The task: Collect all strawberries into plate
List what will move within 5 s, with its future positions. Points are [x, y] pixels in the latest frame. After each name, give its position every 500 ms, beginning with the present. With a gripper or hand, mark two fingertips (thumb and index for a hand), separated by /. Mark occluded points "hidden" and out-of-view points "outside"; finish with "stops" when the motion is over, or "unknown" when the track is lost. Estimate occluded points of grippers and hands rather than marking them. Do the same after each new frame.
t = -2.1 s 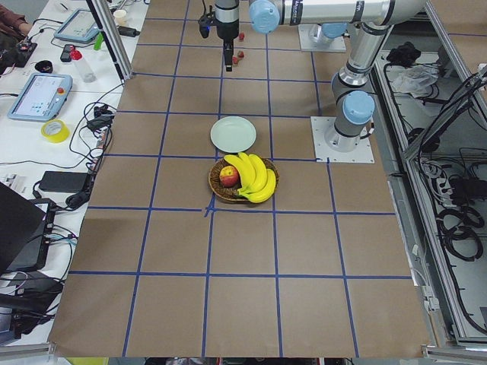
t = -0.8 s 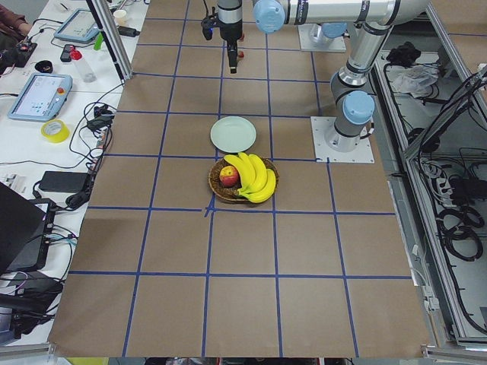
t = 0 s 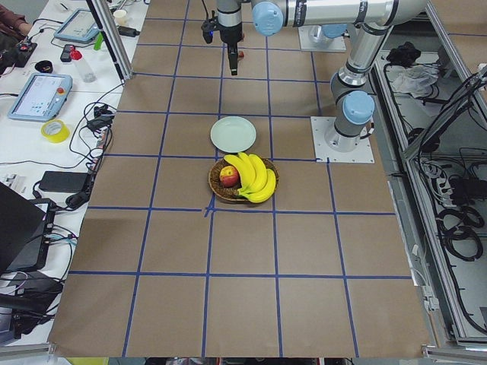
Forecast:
red strawberry: [236, 60] [236, 60] [236, 60] [236, 60] [236, 60] [236, 60] [236, 60] [235, 64] [233, 73] [231, 83] [225, 88]
robot's right gripper: outside outside outside outside [226, 36]/[228, 26] [230, 60]/[232, 50] [233, 67]/[234, 58] [234, 65]/[234, 62] [230, 68]/[231, 65] [230, 86]/[232, 83] [230, 92]/[233, 87]

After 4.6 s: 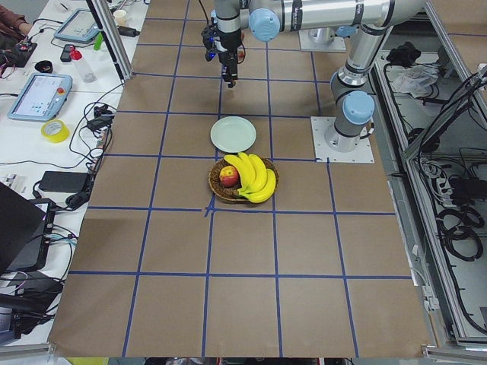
red strawberry: [231, 84] [224, 88] [218, 93] stops
red strawberry: [240, 55] [240, 55] [240, 55] [240, 55] [240, 55] [240, 55] hidden hidden hidden [233, 88] [230, 84]
robot's right gripper: [230, 88]/[232, 85] [230, 92]/[233, 87] [229, 77]/[234, 66] [229, 56]/[231, 46] [237, 57]/[238, 48] [240, 58]/[241, 52] [239, 57]/[240, 54] [236, 61]/[237, 58] [232, 80]/[233, 76] [232, 89]/[235, 84] [230, 79]/[234, 69]

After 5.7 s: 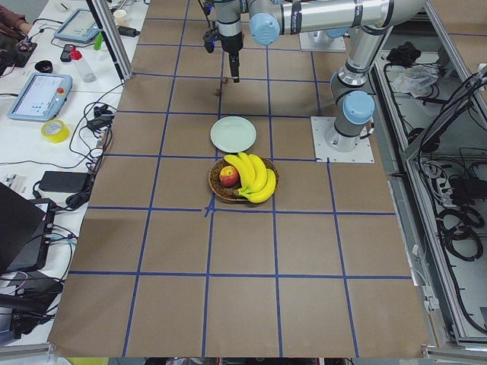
robot's left gripper: [237, 83]/[236, 68] [236, 83]/[236, 68] [236, 83]/[235, 68] [236, 83]/[235, 68] [236, 83]/[235, 68] [236, 83]/[235, 68] [236, 83]/[235, 68] [236, 83]/[235, 68] [236, 84]/[236, 69] [233, 87]/[232, 72] [224, 84]/[222, 69]
robot's right gripper: [226, 41]/[228, 32] [235, 36]/[235, 26] [241, 41]/[241, 32] [242, 41]/[242, 37] [236, 49]/[237, 46] [237, 75]/[239, 72] [238, 88]/[240, 85] [237, 88]/[241, 83] [235, 74]/[239, 67] [235, 35]/[238, 25] outside

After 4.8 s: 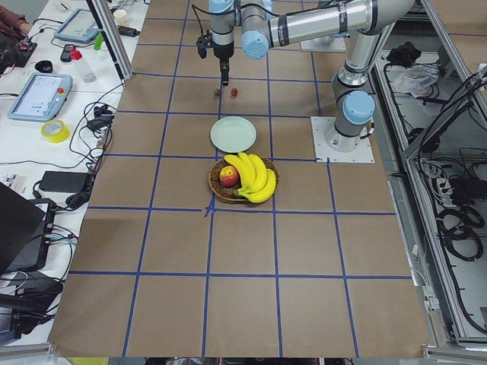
red strawberry: [218, 93] [218, 93] [218, 93] [218, 93] [218, 93] [218, 93] [216, 94] [215, 95] [224, 113] [235, 134] [240, 140]
human hand: [30, 27]/[29, 32] [30, 27]/[29, 32] [30, 27]/[29, 32] [31, 25]/[30, 29] [31, 22]/[33, 25] [32, 19]/[35, 20] [46, 14]/[52, 16] [60, 9]/[68, 11] [56, 9]/[64, 13] [49, 10]/[54, 15] [43, 9]/[49, 13]
robot's left gripper: [226, 86]/[225, 71] [218, 83]/[216, 67] [216, 88]/[213, 72] [217, 93]/[214, 79] [219, 100]/[215, 87] [219, 100]/[217, 94] [215, 96]/[213, 90] [213, 100]/[212, 94] [225, 123]/[225, 117] [235, 142]/[235, 136] [235, 145]/[235, 136]
robot's right gripper: [237, 9]/outside outside outside outside outside outside outside stops

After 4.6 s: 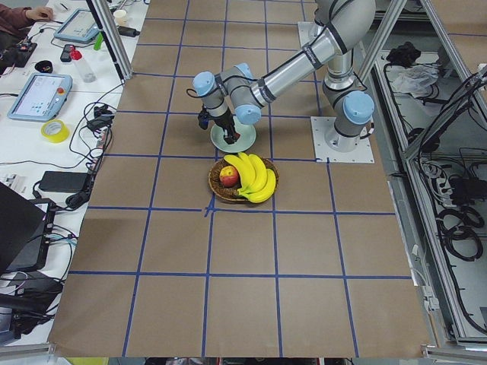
red strawberry: [236, 137] [240, 141] [244, 144] stops
red strawberry: hidden hidden hidden [234, 92] [234, 92] [234, 92] [233, 91] [228, 90] [220, 106] [215, 122] [224, 136]
human hand: [48, 10]/[53, 15] [42, 9]/[49, 13] [38, 8]/[44, 10] [41, 3]/[46, 1] outside outside outside outside outside outside outside
robot's left gripper: [236, 143]/[236, 137] [234, 145]/[234, 136] [226, 125]/[225, 110] [230, 96]/[228, 81] [231, 95]/[232, 81] [233, 100]/[236, 86] [234, 97]/[236, 90] [229, 94]/[230, 88] [216, 106]/[216, 100] [217, 126]/[218, 120] [222, 130]/[222, 116]

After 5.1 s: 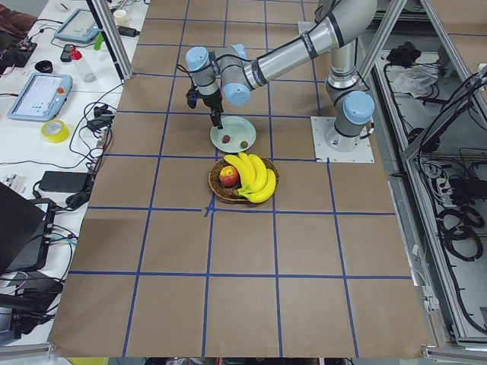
red strawberry: hidden hidden [225, 80] [225, 80] [225, 80] [225, 80] [224, 89] [223, 100] [222, 112] [231, 125] [243, 138]
robot's left gripper: [221, 129]/[222, 114] [218, 103]/[218, 88] [220, 86]/[222, 71] [219, 84]/[223, 70] [222, 86]/[225, 73] [223, 86]/[225, 78] [220, 82]/[221, 78] [211, 98]/[212, 93] [220, 118]/[219, 113] [232, 126]/[231, 120] [233, 127]/[231, 118]

